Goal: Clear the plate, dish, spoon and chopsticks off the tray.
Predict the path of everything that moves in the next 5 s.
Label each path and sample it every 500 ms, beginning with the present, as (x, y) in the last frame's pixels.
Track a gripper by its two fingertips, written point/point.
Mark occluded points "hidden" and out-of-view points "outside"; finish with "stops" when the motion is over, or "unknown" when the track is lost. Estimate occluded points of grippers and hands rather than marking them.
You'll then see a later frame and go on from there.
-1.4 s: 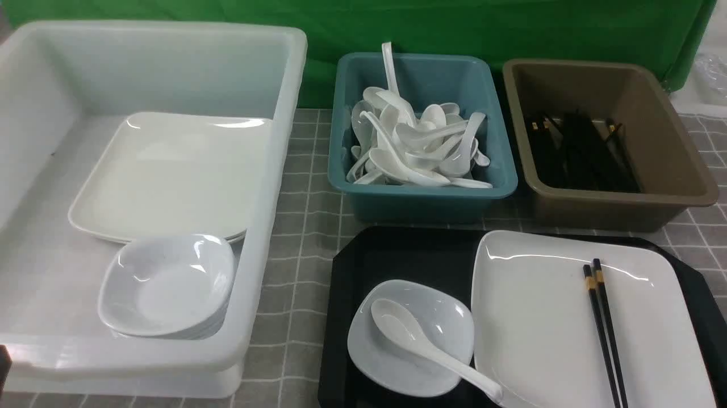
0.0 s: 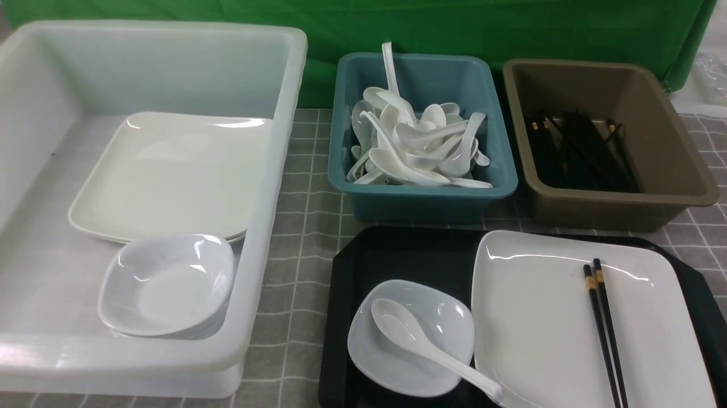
pair of black chopsticks: (608, 337) (608, 337) (608, 337) (608, 337) (608, 337) (617, 337) (625, 321) (657, 100) (610, 91) hidden hidden
robot's left gripper: outside outside outside (227, 216)/(227, 216) (423, 318)/(423, 318) (434, 322)/(434, 322) (451, 294)/(451, 294) (490, 112)/(490, 112) (495, 77)/(495, 77) (476, 141)/(476, 141) (313, 223)/(313, 223)
robot's right gripper: outside outside outside (645, 301)/(686, 297) (592, 330)/(644, 326) (607, 340)/(619, 339) (606, 310)/(619, 309) (646, 67)/(660, 68) (605, 71)/(616, 73) (602, 80)/(640, 84) (501, 234)/(507, 229)

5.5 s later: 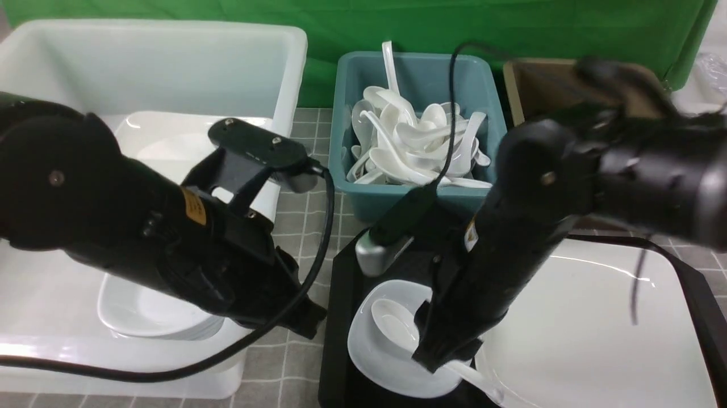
white soup spoon: (428, 347) (427, 353) (412, 298) (444, 92) (455, 112) (448, 128) (448, 128) (448, 128) (448, 128) hidden hidden
small white dish: (410, 339) (410, 340) (410, 341) (410, 341) (410, 341) (410, 341) (410, 341) (410, 341) (421, 347) (345, 318) (246, 279)
robot's left gripper: (298, 303)/(298, 303) (304, 294)/(304, 294) (306, 291)/(306, 291) (349, 137)/(349, 137) (355, 145)/(355, 145) (388, 274)/(388, 274) (384, 271)/(407, 289) (381, 278)/(419, 309) (383, 307)/(412, 325) (392, 266)/(395, 267) (197, 102)/(201, 102)
robot's right gripper: (428, 357)/(446, 331) (419, 379)/(439, 351) (413, 338)/(423, 327) (433, 58)/(447, 53) (434, 75)/(469, 67) (635, 96)/(638, 95) outside outside outside outside (579, 161)/(580, 159)

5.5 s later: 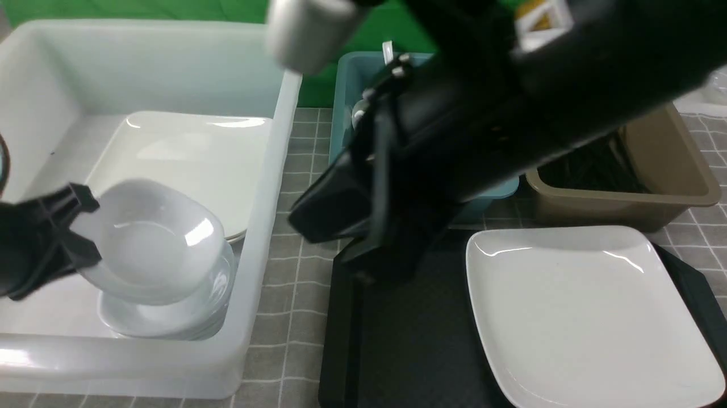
small white dish: (148, 241) (154, 255) (160, 269) (165, 280) (165, 280) hidden (165, 280) stops
large white square plate: (593, 318) (593, 318) (593, 318) (593, 318) (593, 318) (593, 322) (571, 339) (523, 296) (517, 257) (511, 218) (369, 163)
robot's left gripper: (86, 252)/(89, 250) (69, 286)/(102, 271) (143, 132)/(162, 131) (466, 204)/(470, 206) (458, 230)/(500, 250) (464, 250)/(499, 266) (466, 256)/(475, 260) (485, 162)/(488, 164) (471, 130)/(475, 132) (480, 69)/(484, 70) outside
robot's right gripper: (304, 222)/(306, 220) (291, 219)/(292, 217) (567, 133)/(570, 131) outside outside outside outside outside outside outside (712, 145)/(716, 143)

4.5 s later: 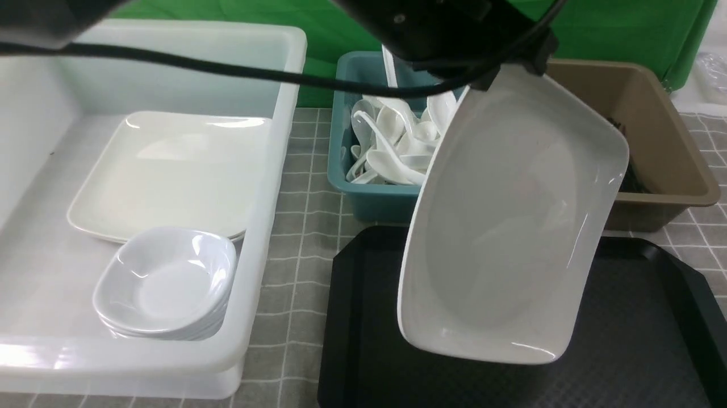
large white square plate: (511, 218) (369, 163) (227, 109) (85, 54) (104, 107) (135, 130) (161, 134) (168, 144) (175, 179) stops
robot's left gripper: (480, 69)/(484, 70) outside outside outside outside (11, 94)/(14, 92) (45, 134)/(48, 132) (56, 169)/(61, 167) (59, 211)/(85, 201) (25, 159)/(58, 151) (168, 112)/(168, 112)
robot's right gripper: outside (712, 145)/(716, 143) (464, 97)/(466, 94) (318, 96)/(320, 93) (300, 110)/(303, 108) (300, 107)/(302, 105) (303, 115)/(305, 114) (303, 116)/(305, 114) (302, 116)/(305, 114) (335, 68)/(337, 66) outside

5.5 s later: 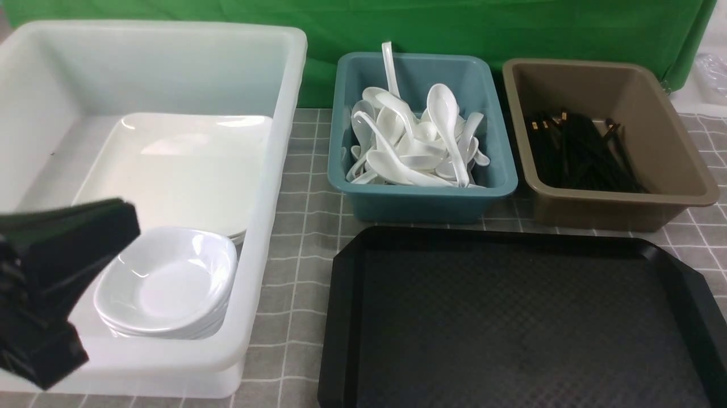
robot's left gripper: (131, 216)/(131, 216) (117, 255)/(117, 255) (112, 260)/(112, 260) outside (7, 357)/(7, 357) stops

